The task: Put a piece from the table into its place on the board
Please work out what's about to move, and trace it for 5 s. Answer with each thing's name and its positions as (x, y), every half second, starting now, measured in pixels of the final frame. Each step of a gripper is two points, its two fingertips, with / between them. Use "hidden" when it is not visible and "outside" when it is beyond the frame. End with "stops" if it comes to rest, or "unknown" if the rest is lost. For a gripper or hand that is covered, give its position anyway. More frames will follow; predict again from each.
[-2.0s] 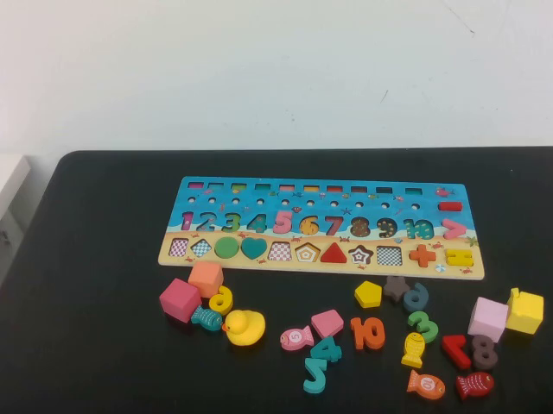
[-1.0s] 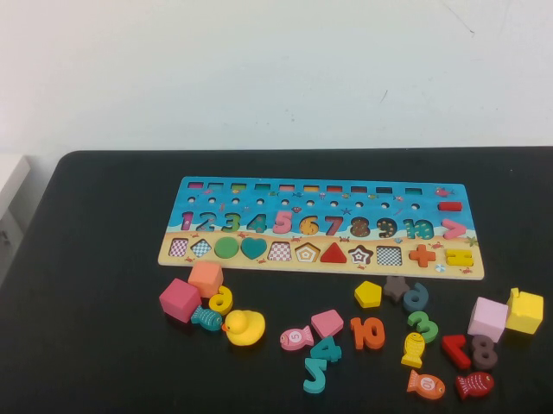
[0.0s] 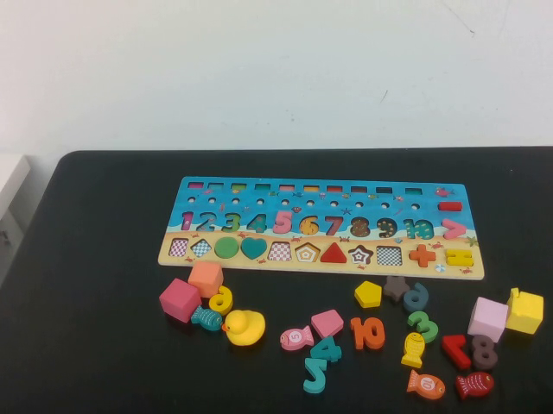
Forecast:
robot's right gripper: outside outside outside outside outside outside outside outside (549, 272)/(550, 273) (379, 250)/(385, 249) (354, 287)/(381, 281)

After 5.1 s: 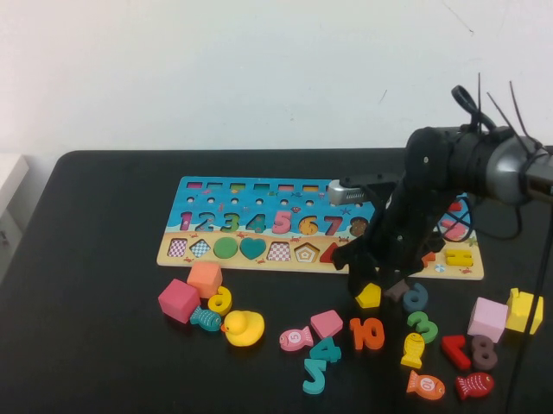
yellow pentagon piece: (368, 294) (368, 294) (368, 293) (358, 277) (332, 240) (302, 238) (320, 239) (304, 250) (307, 248) (309, 250) (316, 249)
robot's right gripper: (353, 288)/(380, 283) (354, 299)/(380, 294) (353, 301)/(378, 295) (349, 279)/(372, 272) (327, 244)/(349, 237) (291, 239)/(313, 235) (305, 241)/(328, 236) (292, 252)/(315, 248) (296, 251)/(319, 246) (297, 250)/(320, 247) (304, 249)/(328, 246)

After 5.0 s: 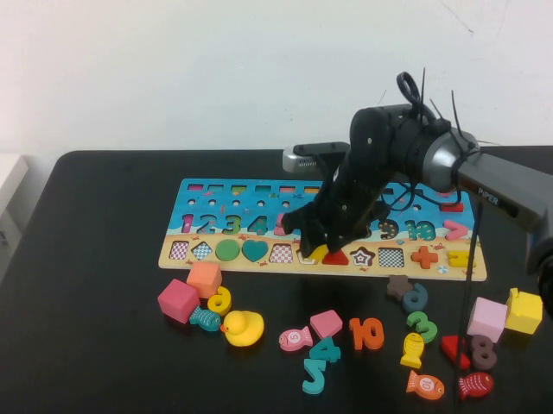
yellow pentagon piece: (316, 249) (313, 251) (309, 252) (306, 254) (312, 245) (313, 249) (314, 250) (319, 253) (324, 257) (327, 258) (330, 259)
blue wooden puzzle board: (324, 229) (325, 230) (326, 230) (327, 230) (327, 230) (327, 230) (328, 231) (333, 233) (338, 235) stops
robot's right gripper: (304, 249)/(328, 246) (304, 253)/(328, 249) (288, 262)/(312, 257) (294, 257)/(318, 252) (301, 251)/(325, 246) (301, 252)/(326, 248) (302, 256)/(326, 253) (302, 256)/(326, 253) (311, 261)/(337, 257) (321, 258)/(348, 255) (318, 261)/(345, 258)

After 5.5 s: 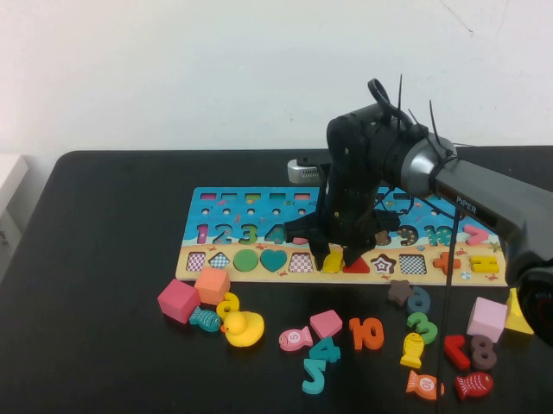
yellow pentagon piece: (333, 260) (329, 257) (333, 259) (337, 262) (340, 264) stops
blue wooden puzzle board: (342, 237) (342, 237) (346, 239) (349, 241) (352, 243) stops
orange cube: (213, 285) (213, 285) (216, 289) (219, 292) (222, 295) stops
yellow number six: (228, 306) (228, 306) (232, 310) (236, 314) (239, 317) stops
yellow rubber duck: (244, 328) (244, 328) (246, 333) (249, 338) (251, 342) stops
robot's right gripper: (318, 263)/(345, 260) (316, 259)/(342, 256) (320, 260)/(346, 257) (321, 262)/(347, 259) (325, 273)/(357, 268) (317, 232)/(349, 226) (327, 241)/(328, 241) (324, 248)/(325, 247) (332, 230)/(333, 230) (380, 231)/(382, 230) (360, 257)/(361, 256)

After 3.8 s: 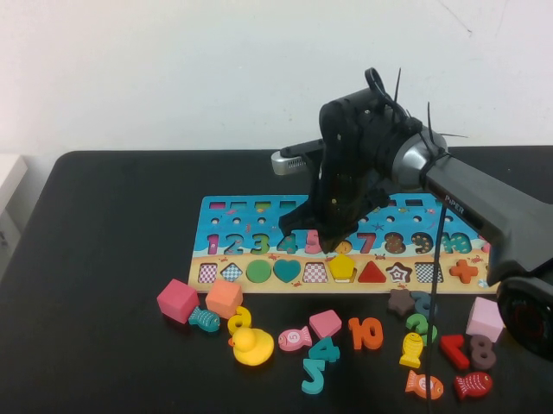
robot's right gripper: (326, 247)/(327, 246) (345, 184)/(346, 183) (369, 247)/(370, 246) (346, 250)/(347, 250) (335, 249)/(336, 248) (333, 252)/(334, 251) (338, 255)/(339, 255) (333, 248)/(334, 248) (357, 207)/(358, 206) (456, 35)/(458, 34) outside

